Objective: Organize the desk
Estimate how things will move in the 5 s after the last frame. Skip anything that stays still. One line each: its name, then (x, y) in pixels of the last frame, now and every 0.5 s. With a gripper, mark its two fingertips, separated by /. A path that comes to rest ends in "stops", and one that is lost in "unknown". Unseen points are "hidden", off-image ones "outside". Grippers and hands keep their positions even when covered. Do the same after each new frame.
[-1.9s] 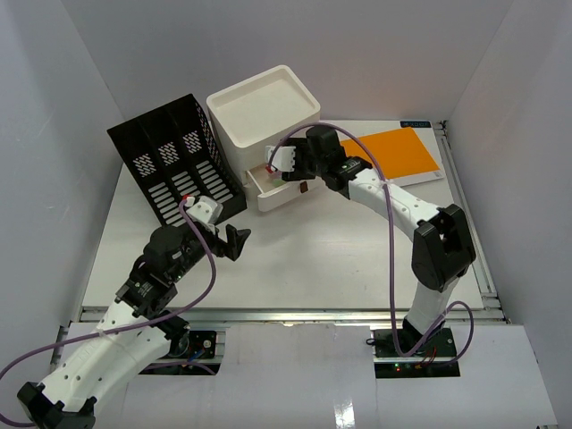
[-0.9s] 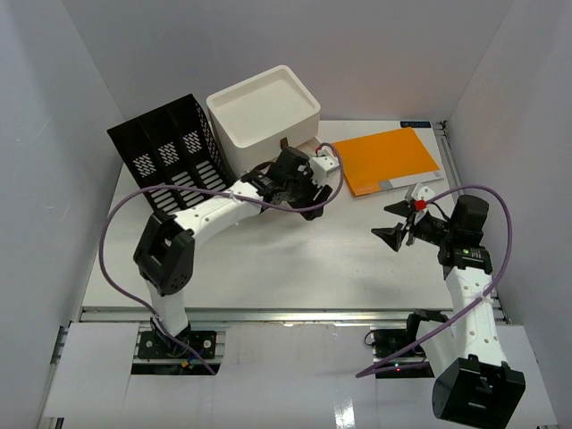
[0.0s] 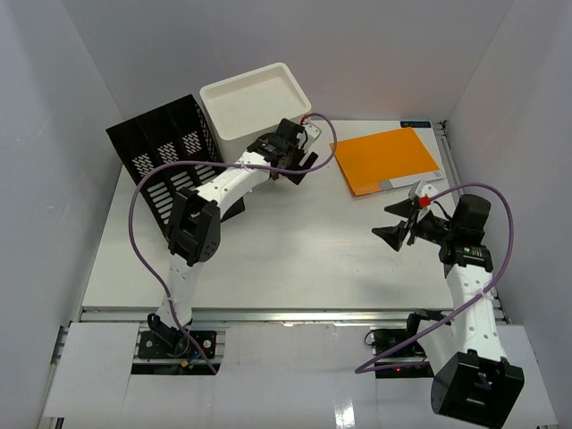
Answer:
white bottom drawer: (266, 161) (266, 161) (266, 161) (266, 161) (266, 161) (267, 161) (269, 167) (272, 173) (278, 183) stops
robot's left gripper: (274, 159)/(296, 175) (272, 163)/(296, 177) (229, 193)/(257, 205) (206, 194)/(237, 205) (201, 195)/(233, 205) (200, 195)/(232, 205) (200, 195)/(232, 205) (200, 195)/(232, 205) (204, 195)/(235, 207) (216, 199)/(245, 213) (227, 203)/(254, 220)
robot's right gripper: (372, 228)/(384, 208) (372, 228)/(385, 208) (354, 227)/(362, 209) (295, 207)/(307, 194) (273, 185)/(290, 176) (269, 179)/(284, 174) (271, 174)/(276, 172) (277, 178)/(277, 178) (290, 208)/(298, 203) (335, 193)/(346, 173) (362, 202)/(364, 182)

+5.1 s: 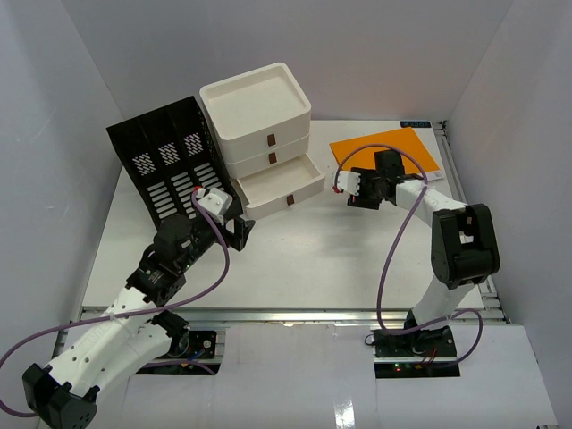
orange folder: (387, 161) (387, 161) (388, 156) (392, 147) stops
clear tape roll: hidden hidden hidden (373, 180) (373, 178) (374, 178) (374, 178) (372, 183) (364, 213) (349, 220) (341, 227)
robot's left gripper: (227, 203)/(254, 220) (228, 204)/(255, 221) (228, 204)/(255, 221) (229, 204)/(255, 221) (229, 205)/(256, 222) (229, 205)/(256, 222) (230, 205)/(256, 222) (234, 206)/(259, 223) (277, 223)/(296, 224) (319, 221)/(336, 217) (333, 220)/(337, 218)
robot's right gripper: (362, 201)/(364, 182) (360, 196)/(361, 185) (359, 183)/(360, 180) (356, 169)/(358, 161) (361, 175)/(372, 159) (361, 183)/(374, 173) (359, 190)/(372, 179) (362, 191)/(366, 186) (359, 218)/(363, 214) (344, 233)/(346, 227) (339, 242)/(340, 235)

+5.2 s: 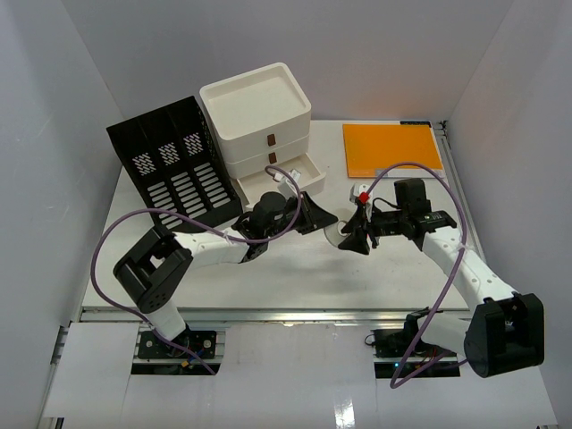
clear tape roll: (339, 230) (306, 209) (280, 182) (279, 181) (279, 182) (279, 183) (279, 183) hidden hidden hidden hidden
robot's left gripper: (335, 219)/(337, 219) (303, 202)/(305, 202) (282, 166)/(284, 168) (280, 164)/(287, 175) (276, 158)/(290, 178) (286, 168)/(298, 188) (297, 191)/(299, 195) (284, 182)/(287, 185) (280, 180)/(284, 183) (283, 169)/(287, 172) (285, 181)/(289, 185)
robot's right gripper: (338, 245)/(340, 231) (342, 247)/(349, 224) (348, 244)/(356, 222) (350, 244)/(358, 222) stops

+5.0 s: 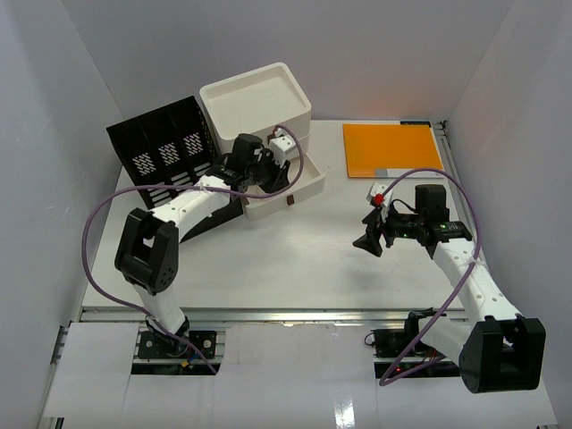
orange folder: (392, 150) (392, 150) (392, 150) (392, 150) (392, 150) (392, 150) (392, 150) (392, 150) (393, 150) (394, 150) (392, 165)
white bottom drawer: (278, 182) (278, 182) (269, 165) (266, 158) stops
robot's left gripper: (285, 181)/(289, 185) (303, 215)/(309, 224) (280, 182)/(295, 201) (271, 172)/(288, 190) (284, 176)/(306, 194) (264, 207)/(285, 225) (263, 203)/(284, 221) (264, 204)/(285, 222) (264, 205)/(285, 223) (275, 205)/(292, 218) (300, 211)/(314, 208)
robot's right gripper: (353, 242)/(362, 221) (354, 242)/(363, 221) (355, 241)/(364, 220) (355, 241)/(365, 220) (362, 237)/(375, 216) (371, 205)/(377, 178) (367, 192)/(371, 166) (368, 185)/(372, 163) (368, 175)/(370, 159) (369, 174)/(369, 171) (370, 193)/(370, 191)

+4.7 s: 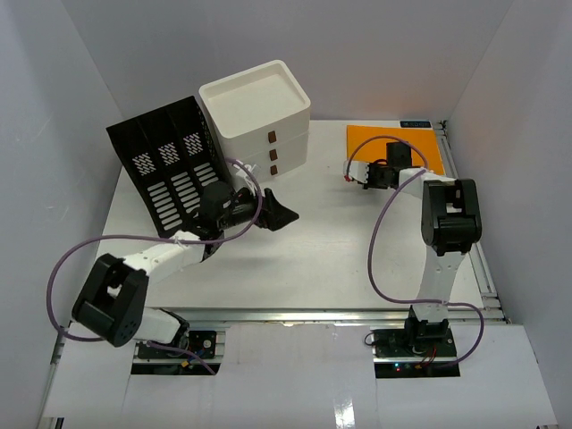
orange folder: (394, 150) (390, 179) (391, 198) (391, 206) (389, 209) (387, 212) (389, 220) (392, 226) (394, 224) (385, 226) (361, 212)
robot's left gripper: (283, 208)/(298, 216) (315, 208)/(330, 203) (335, 216)/(350, 206) (336, 218)/(351, 207) (320, 219)/(335, 208) (329, 209)/(342, 198) (333, 213)/(345, 202) (340, 215)/(349, 206) (341, 228)/(352, 217) (346, 224)/(353, 217) (333, 223)/(335, 221)
robot's right gripper: (369, 179)/(369, 177) (370, 202)/(370, 201) (372, 218)/(372, 216) (368, 227)/(368, 225) (367, 230)/(367, 228) (365, 233)/(365, 232) (360, 234)/(360, 233) (355, 239)/(355, 237) (357, 234)/(358, 231) (350, 241)/(350, 239) (349, 251)/(354, 222)

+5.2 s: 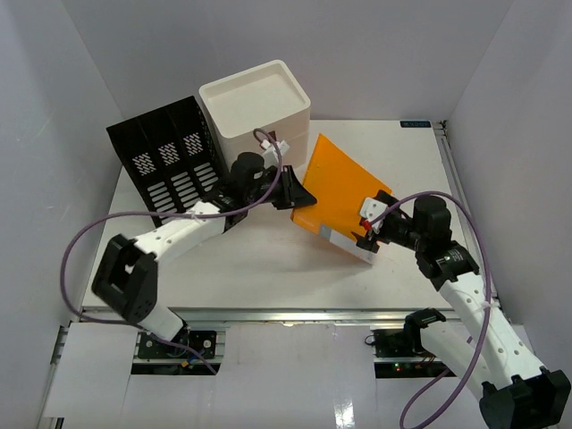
orange folder: (344, 199) (272, 143) (206, 126) (174, 141) (198, 143) (199, 145) (201, 144) (199, 143) (198, 147) (201, 154) (203, 155)
robot's left gripper: (313, 201)/(316, 201) (252, 165)/(256, 166) (191, 137)/(196, 137) (162, 151)/(168, 150) (191, 144)/(196, 144) (194, 132)/(199, 132) (188, 130)/(193, 129) (188, 127)/(193, 125) (189, 130)/(194, 129) (196, 146)/(203, 145) (182, 132)/(215, 125)
robot's right gripper: (351, 231)/(364, 202) (355, 234)/(371, 206) (355, 232)/(373, 204) (355, 233)/(372, 206) (355, 233)/(372, 206) (355, 233)/(372, 206) (355, 233)/(372, 206) (355, 233)/(372, 206) (355, 233)/(372, 206) (355, 233)/(372, 206) (361, 230)/(380, 204)

